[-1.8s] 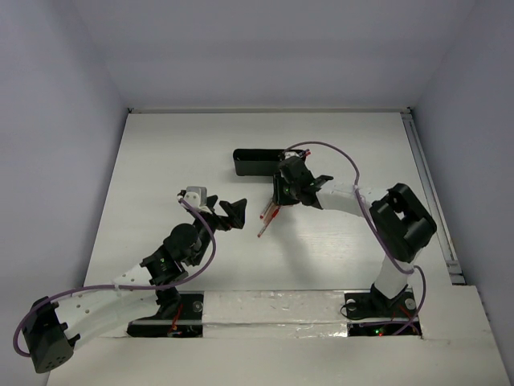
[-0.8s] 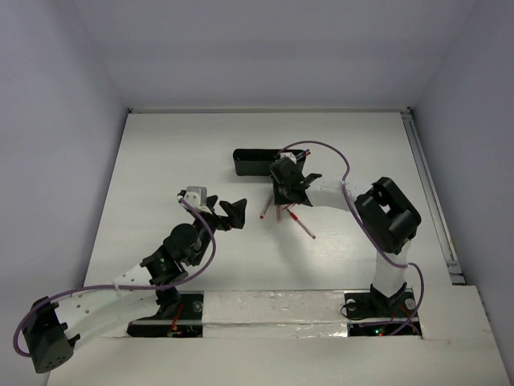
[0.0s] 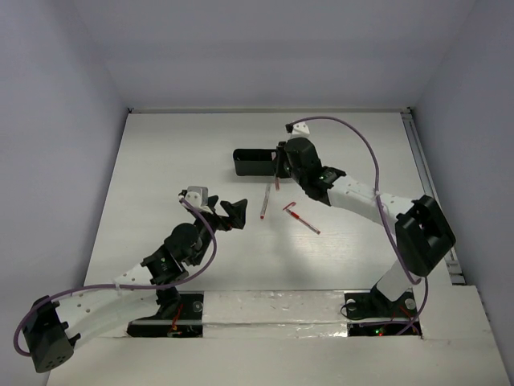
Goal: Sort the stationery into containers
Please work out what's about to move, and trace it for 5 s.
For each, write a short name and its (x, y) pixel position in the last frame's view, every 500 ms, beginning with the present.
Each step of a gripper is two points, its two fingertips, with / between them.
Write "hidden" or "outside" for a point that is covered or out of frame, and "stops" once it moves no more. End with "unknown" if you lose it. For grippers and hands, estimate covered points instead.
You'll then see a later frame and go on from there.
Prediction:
orange highlighter: (276, 171) (289, 137) (291, 139) (293, 150) (294, 159) (293, 165) (292, 166) (292, 166) (292, 166) (292, 166) hidden
grey highlighter with red tip: (265, 201) (265, 201) (265, 201) (265, 201) (265, 201) (265, 201) (265, 201) (266, 201) (267, 201) (273, 183) (284, 150)
robot's right gripper: (275, 161)/(277, 161) (291, 122)/(293, 122) (293, 125)/(295, 125) (295, 136)/(296, 136) (295, 133)/(299, 133) (293, 142)/(297, 142) (259, 186)/(268, 184) (264, 196)/(274, 194) (265, 193)/(267, 192) (262, 182)/(263, 182) (289, 128)/(290, 129)

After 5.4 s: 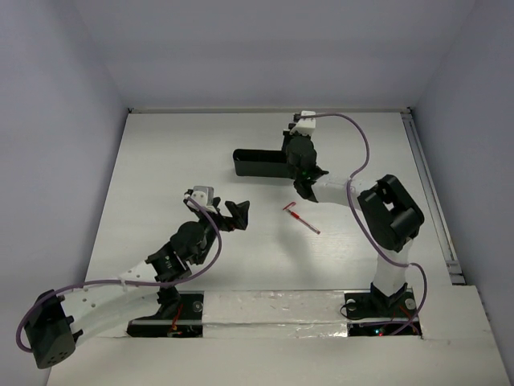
red gel pen: (303, 221) (303, 221) (303, 221) (303, 221) (303, 221) (303, 221) (303, 221) (303, 221) (300, 223) (293, 228) (278, 221)
robot's left gripper: (220, 197)/(248, 200) (220, 197)/(248, 201) (220, 197)/(248, 201) (220, 197)/(248, 201) (220, 197)/(248, 201) (220, 197)/(248, 201) (221, 197)/(249, 201) (234, 197)/(261, 201) (236, 204)/(262, 207) (238, 212)/(259, 215) (243, 220)/(260, 222)
robot's right gripper: (294, 127)/(295, 127) (295, 127)/(296, 127) (295, 127)/(296, 128) (294, 132)/(295, 132) (292, 139)/(295, 139) (290, 136)/(301, 136) (301, 155)/(306, 155) (291, 217)/(309, 213) (297, 226)/(305, 224) (294, 232)/(294, 232) (277, 222)/(277, 222)

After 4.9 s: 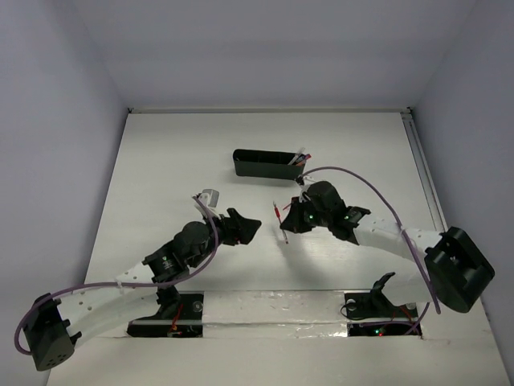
red gel pen: (280, 222) (264, 214) (260, 220) (259, 220) (256, 224) (250, 225) (250, 229) (251, 232) stops
robot's left gripper: (242, 219)/(259, 221) (249, 220)/(262, 221) (254, 218)/(262, 219) (255, 218)/(261, 218) (259, 218)/(260, 218) (252, 217)/(254, 217) (252, 225)/(254, 225) stops
robot's right gripper: (281, 227)/(281, 227) (262, 214)/(262, 214) (260, 224)/(260, 224) (260, 225)/(260, 225) (256, 229)/(256, 229) (262, 226)/(269, 224) (278, 212)/(294, 213) (280, 204)/(293, 205) (286, 202)/(293, 202) (285, 200)/(293, 199) (288, 199)/(290, 199)

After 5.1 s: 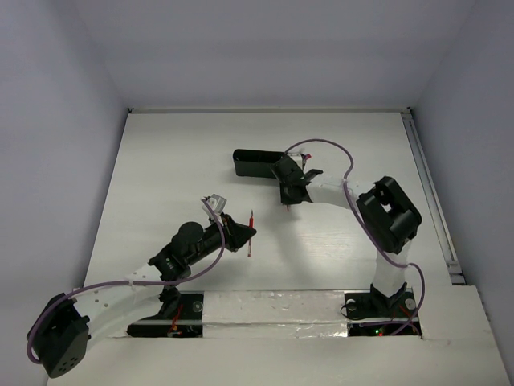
red gel pen: (251, 233) (254, 233) (259, 232) (262, 220) (262, 216) stops
red pen cap: (288, 204) (282, 197) (268, 177) (261, 179) (259, 185) stops
robot's left gripper: (254, 228)/(255, 229) (257, 229)/(258, 229) (263, 227)/(264, 228) (266, 215)/(267, 215) (265, 210)/(266, 211) stops
robot's right gripper: (289, 200)/(291, 200) (285, 175)/(287, 176) (267, 168)/(269, 168) (260, 173)/(261, 173) (258, 178)/(258, 178) stops

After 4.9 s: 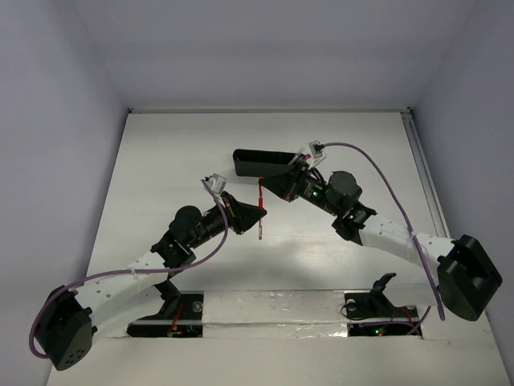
red gel pen: (260, 215) (260, 215) (259, 215) (258, 216) (259, 216) (257, 216) (246, 193) (239, 184) (242, 193) (245, 204) (249, 204)
red pen cap: (260, 187) (260, 187) (259, 192) (260, 194) (262, 193) (261, 194) (249, 170) (241, 160) (245, 170) (250, 182) (251, 183)
robot's left gripper: (264, 208)/(265, 209) (264, 208)/(265, 209) (262, 208)/(263, 209) (262, 211)/(263, 211) (263, 209)/(264, 209) (262, 208)/(263, 209) (254, 202)/(255, 203) (245, 176)/(246, 177) (247, 194)/(248, 194) (250, 201)/(251, 201) (252, 202)/(253, 202)
robot's right gripper: (260, 179)/(261, 179) (259, 179)/(260, 179) (256, 187)/(257, 186) (260, 191)/(260, 190) (260, 190)/(261, 189) (260, 191)/(261, 190) (258, 203)/(259, 202) (252, 225)/(255, 224) (260, 198)/(276, 183) (248, 189)/(263, 176) (244, 190)/(245, 189)

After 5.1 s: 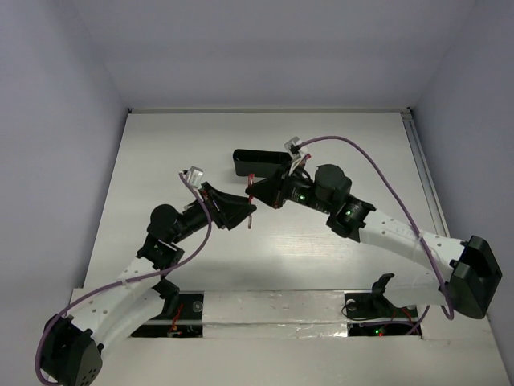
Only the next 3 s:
red gel pen: (251, 203) (282, 162) (294, 144) (291, 146) (291, 158) (294, 164) (294, 164)
red pen cap: (251, 183) (288, 144) (299, 127) (295, 131) (298, 148) (304, 160) (304, 160)
robot's left gripper: (249, 199)/(255, 205) (236, 200)/(250, 209) (224, 205)/(243, 210) (226, 205)/(245, 211) (225, 202)/(243, 209) (207, 181)/(227, 188) (175, 169)/(201, 176)
robot's right gripper: (247, 186)/(247, 186) (283, 148)/(284, 147) (300, 128)/(301, 128) (295, 129)/(296, 129) (286, 131)/(310, 130) (322, 128)/(347, 130) (377, 156)/(400, 153)

